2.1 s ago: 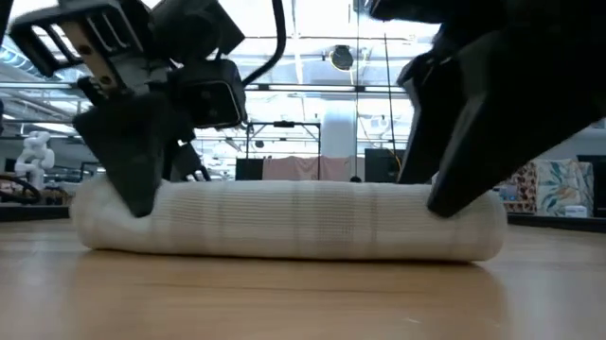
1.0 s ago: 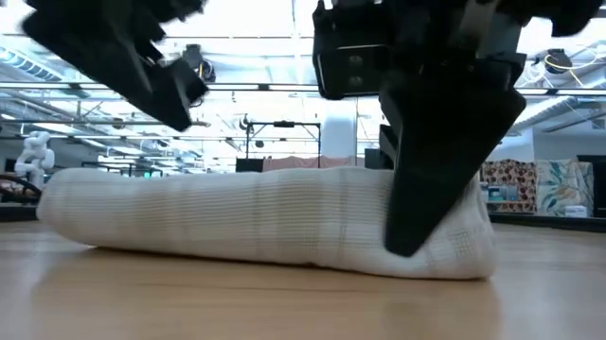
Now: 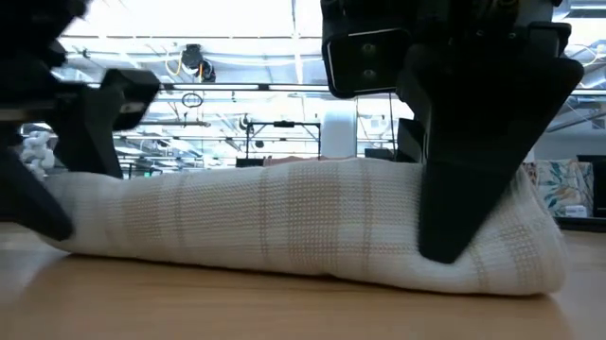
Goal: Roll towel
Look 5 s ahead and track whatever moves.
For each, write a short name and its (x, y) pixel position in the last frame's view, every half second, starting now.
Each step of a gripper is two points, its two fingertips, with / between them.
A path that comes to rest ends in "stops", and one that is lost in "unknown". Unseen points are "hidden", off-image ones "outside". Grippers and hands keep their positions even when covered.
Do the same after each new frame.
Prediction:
cream plaid towel: (303, 223) (298, 217) (327, 212) (320, 217) (325, 217) (348, 212) (359, 223) (365, 223) (350, 222) (312, 219) (275, 215)
robot's left gripper: (121, 207)/(60, 231) (69, 242)/(53, 240) (132, 193)/(128, 188) (145, 212)/(142, 205) (151, 233)/(148, 226) (175, 128)/(159, 103) (148, 68)/(65, 44) (160, 193)/(76, 241) (157, 228)/(134, 239) (9, 152)/outside (79, 223)/(73, 218)
robot's right gripper: (441, 265)/(439, 267) (483, 220)/(462, 229) (524, 141)/(458, 131) (444, 197)/(415, 160) (441, 282)/(421, 239) (452, 274)/(451, 271) (463, 269)/(463, 268) (473, 276)/(471, 275) (477, 276)/(473, 275) (539, 105)/(478, 126) (467, 223)/(411, 157)

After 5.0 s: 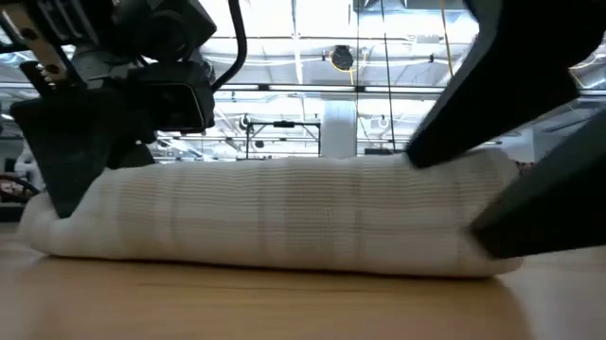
cream plaid towel: (275, 215) (261, 214) (257, 213) (244, 213) (221, 211) (199, 210) (189, 211) (186, 210) (184, 211) (181, 216) (174, 216)
robot's left gripper: (79, 223)/(73, 218) (99, 217)/(93, 211) (101, 219)/(96, 212) (113, 222)/(107, 214) (115, 150)/(90, 123) (132, 70)/(89, 50) (98, 167)/(42, 177) (97, 195)/(9, 217) (65, 220)/(56, 222) (32, 246)/(23, 244) (8, 272)/outside
robot's right gripper: (467, 223)/(411, 157) (385, 246)/(374, 184) (381, 244)/(370, 188) (373, 273)/(365, 231) (356, 286)/(355, 280) (330, 286)/(331, 286) (322, 275)/(324, 277) (319, 274)/(320, 276) (315, 263)/(317, 266) (308, 99)/(307, 96) (254, 220)/(260, 192)

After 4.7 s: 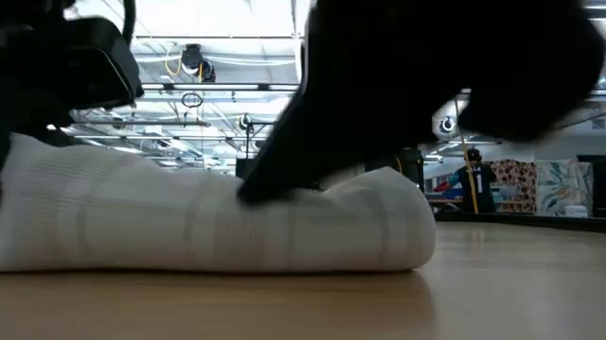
cream plaid towel: (180, 217) (170, 215) (174, 210) (178, 207) (181, 207) (186, 206) (194, 208) (221, 197) (211, 206) (202, 210) (201, 210)
robot's left gripper: outside (3, 274)/outside (13, 260)/outside outside (45, 77)/outside (81, 115)/outside (114, 201)/(10, 234) (100, 238)/(84, 243) (95, 229)/(78, 223) (80, 222)/(69, 209) (103, 230)/(83, 210)
robot's right gripper: (249, 178)/(263, 152) (262, 184)/(265, 174) (287, 253)/(295, 243) (316, 233)/(317, 235) (296, 204)/(303, 215) (283, 202)/(290, 212) (280, 201)/(287, 210) (279, 136)/(289, 165) (330, 63)/(329, 92) (300, 208)/(319, 173) (295, 256)/(307, 250)

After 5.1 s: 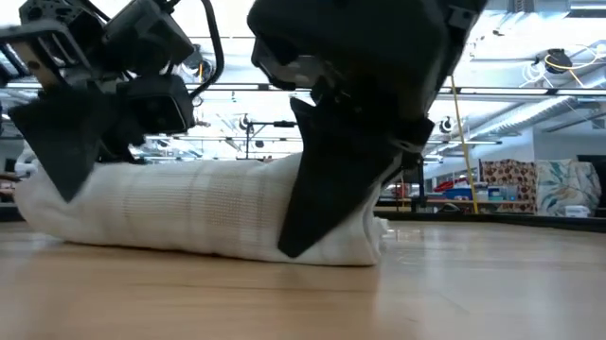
cream plaid towel: (201, 210) (200, 210) (199, 210) (212, 211) (221, 212) (204, 209) (182, 206) (179, 204) (194, 210) (191, 208) (188, 206)
robot's left gripper: (106, 226)/(78, 200) (115, 112)/(62, 73) (70, 152)/outside (123, 187)/(36, 214) (149, 169)/(79, 187) (148, 201)/(77, 224) (45, 223)/(27, 219) (65, 205)/(58, 196) (78, 233)/(74, 222) (116, 174)/(88, 126) (106, 94)/(28, 30)
robot's right gripper: (294, 257)/(301, 255) (294, 267)/(304, 269) (298, 273)/(306, 274) (291, 271)/(299, 273) (288, 272)/(296, 274) (291, 273)/(298, 275) (338, 216)/(334, 215) (266, 152)/(273, 127) (298, 233)/(308, 209) (318, 262)/(319, 260) (305, 238)/(307, 241)

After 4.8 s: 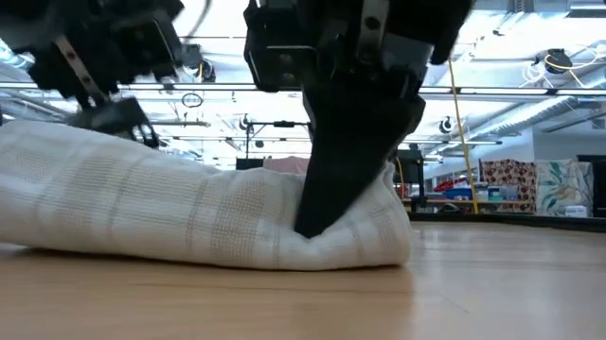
cream plaid towel: (185, 206) (193, 206) (201, 207) (203, 207) (197, 208) (189, 202) (172, 196) (164, 200) (161, 203) (137, 196) (142, 196)
robot's left gripper: (79, 129)/(23, 52) (66, 57)/outside (76, 152)/outside (112, 155)/outside (126, 192)/(9, 232) (80, 226)/(51, 231) (29, 210)/(3, 199) (53, 201)/(39, 184) (55, 214)/(41, 197) outside (103, 104)/(58, 66)
robot's right gripper: (320, 247)/(321, 249) (275, 225)/(279, 230) (269, 212)/(273, 220) (260, 207)/(264, 215) (262, 213)/(267, 222) (272, 181)/(279, 198) (291, 61)/(296, 78) (245, 176)/(282, 154) (248, 226)/(262, 221) (255, 247)/(262, 250) (263, 239)/(269, 246)

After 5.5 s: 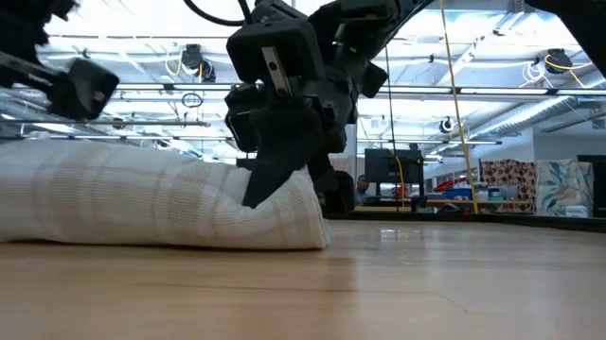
robot's left gripper: (79, 109)/outside (116, 173)/(18, 169) (68, 189)/(59, 187) (65, 198)/(53, 193) (65, 222)/(56, 218) (62, 225)/(53, 220) (66, 225)/(56, 221) (78, 212)/(64, 206) (84, 129)/(9, 77) (84, 103)/outside (96, 165)/(9, 175)
robot's right gripper: (264, 223)/(270, 232) (260, 219)/(267, 229) (253, 211)/(264, 225) (265, 152)/(269, 143) (252, 204)/(260, 176) (253, 208)/(253, 167) (269, 202)/(259, 153) (254, 231)/(254, 214) (274, 233)/(277, 238) (262, 212)/(274, 226) (256, 204)/(269, 220)

